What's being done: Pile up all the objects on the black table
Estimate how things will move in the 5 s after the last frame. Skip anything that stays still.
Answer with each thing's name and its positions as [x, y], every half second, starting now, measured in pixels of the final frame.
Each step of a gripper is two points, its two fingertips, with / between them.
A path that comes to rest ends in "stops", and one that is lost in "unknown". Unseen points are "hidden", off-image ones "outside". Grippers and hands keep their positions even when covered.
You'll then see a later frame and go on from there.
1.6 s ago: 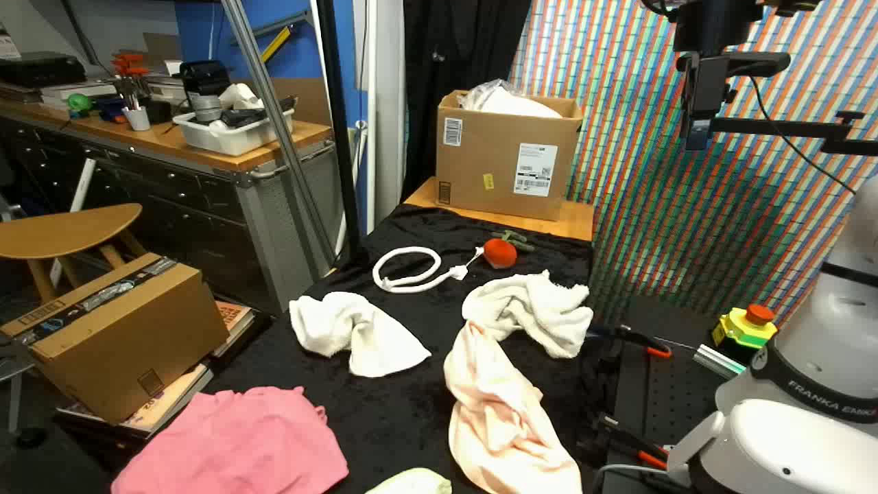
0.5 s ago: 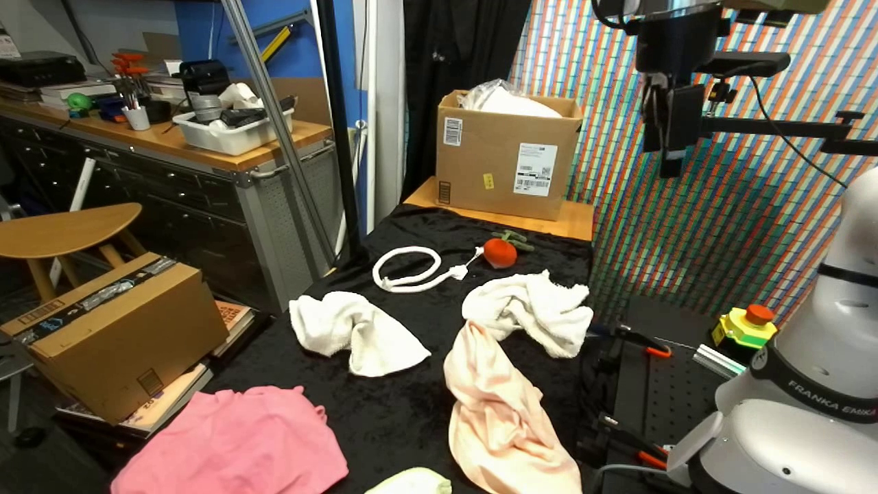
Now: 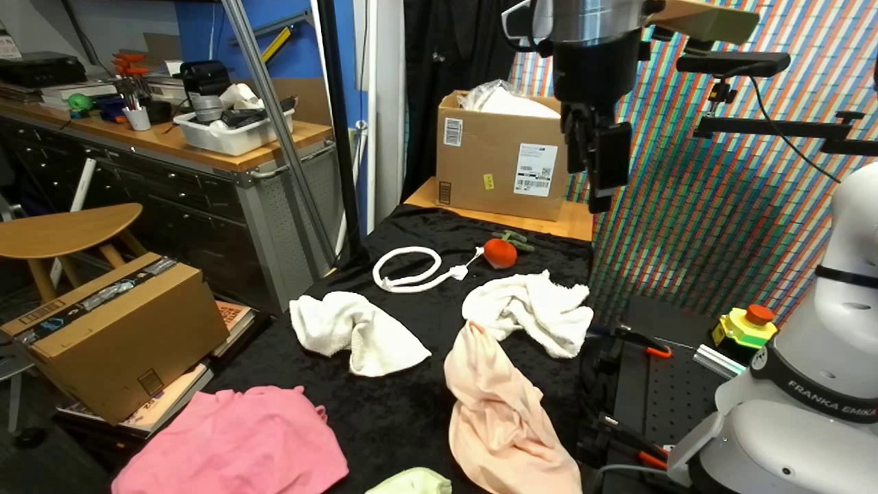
gripper: [573, 170]/[594, 207] [504, 198]/[523, 238] [419, 252]/[431, 305] [351, 313]/[353, 383] [285, 389]/[269, 484] [247, 415]/outside [263, 393]/[238, 471] [254, 383]/[224, 452] [273, 382]/[241, 441] [286, 398]/[253, 458] [281, 427]/[262, 462]

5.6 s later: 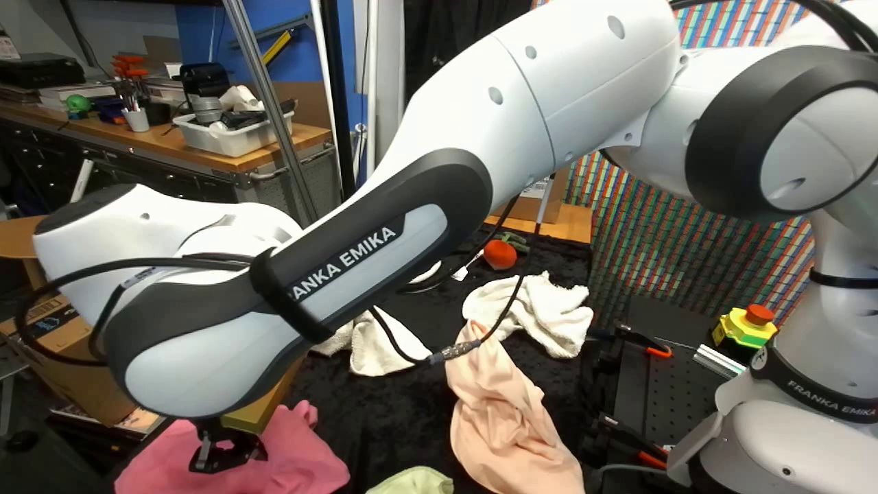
pink cloth: [235, 457] [247, 375] [259, 292] [339, 226] [392, 220] [417, 243] [428, 273] stops
gripper: [269, 444]/[265, 451] [224, 388]/[220, 396] [269, 250]/[265, 255] [352, 188]/[349, 192] [403, 191]/[399, 194] [429, 195]/[416, 206] [458, 193]/[428, 215] [497, 221]/[466, 239] [517, 248]/[484, 260] stops

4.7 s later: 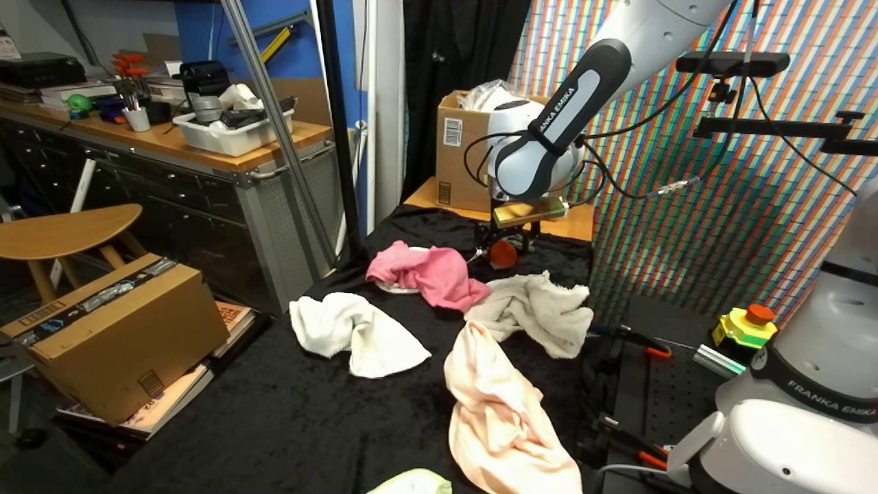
red plush radish with green leaves: [505, 251] [505, 251] [505, 251] [503, 251] [499, 252] [493, 249] [475, 239] [455, 248] [447, 261] [440, 274] [438, 273]
gripper: [523, 252]/[489, 259] [521, 253]/[488, 259] [521, 251]/[489, 257] [511, 251]/[488, 255] [501, 255]/[493, 256] [494, 251]/[488, 253] [478, 238]/[472, 241] [457, 248]/[451, 251] [443, 263]/[437, 266] [435, 282]/[429, 285] [443, 277]/[421, 288]

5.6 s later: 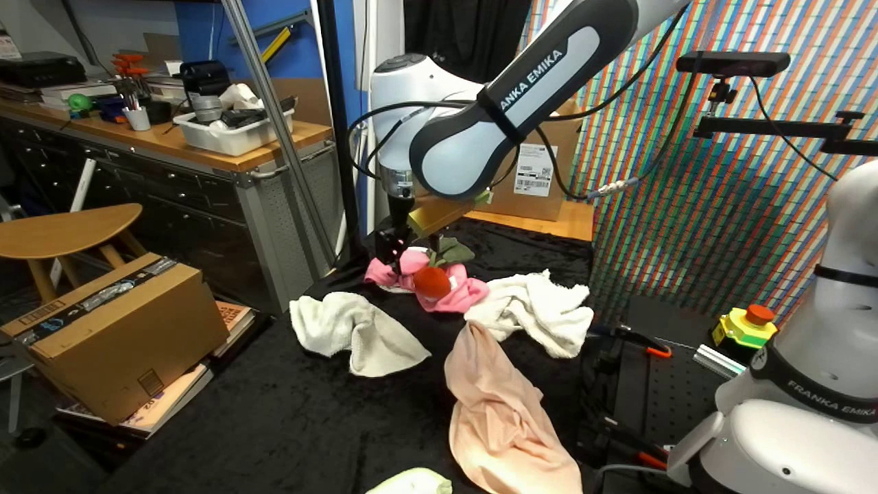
small white cloth: [357, 333] [357, 333] [357, 333] [357, 333] [357, 333] [358, 330] [356, 325] [355, 323] [355, 320] [355, 317] [385, 294]
gripper: [432, 249]/[398, 271] [407, 265]/[372, 293] [378, 292]/[342, 325] [357, 310]/[321, 343] [367, 316]/[333, 347] [369, 305]/[336, 334] [367, 300]/[333, 325] [369, 308]/[337, 329] [354, 313]/[341, 321] [354, 301]/[346, 306] [391, 256]/[384, 260]

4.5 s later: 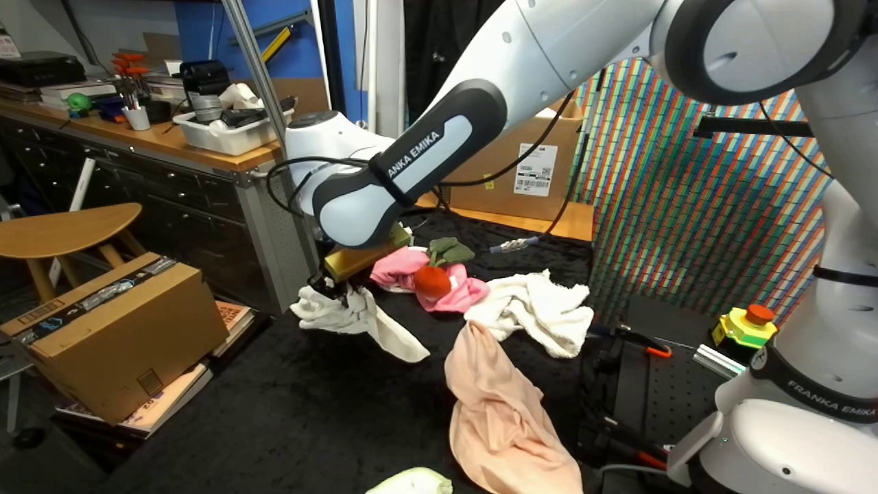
small white cloth: [355, 317] [388, 292] [420, 268] stops
gripper: [355, 299]/[348, 304] [394, 253]/[387, 256] [431, 236]/[424, 239] [441, 240]/[427, 245] [454, 233]/[421, 246] [490, 224]/[454, 240] [544, 247]/[513, 265] [562, 273]/[533, 293] [557, 289]/[531, 309] [558, 304]/[533, 323] [552, 304]/[529, 321]

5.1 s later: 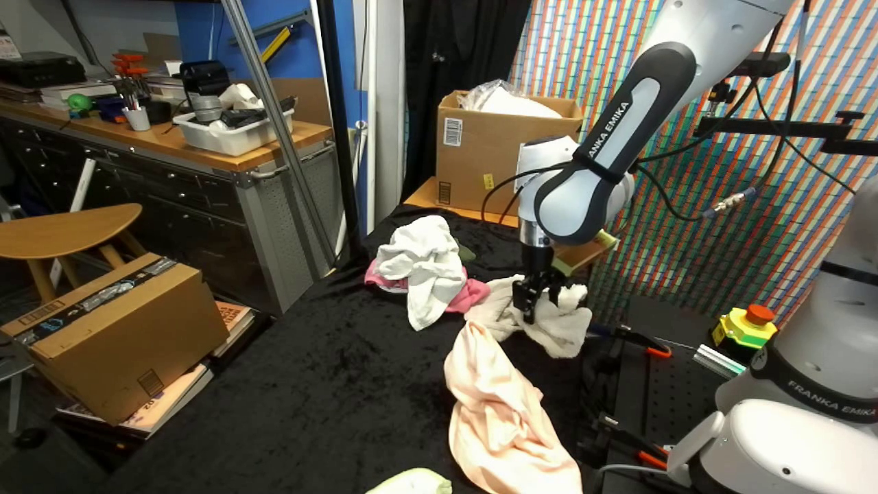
off-white terry towel: [532, 313] [531, 314] [530, 311] [518, 297] [499, 278] [477, 267] [468, 268] [466, 274] [466, 281] stops
gripper: [551, 305]/[529, 321] [542, 313]/[535, 318] [533, 305]/[531, 307] [514, 264]/[512, 266] [488, 233]/[486, 234] [462, 216]/[459, 216] [446, 218]/[443, 219] [443, 241]/[440, 241] [443, 254]/[440, 254] [452, 249]/[428, 251] [472, 219]/[431, 228]

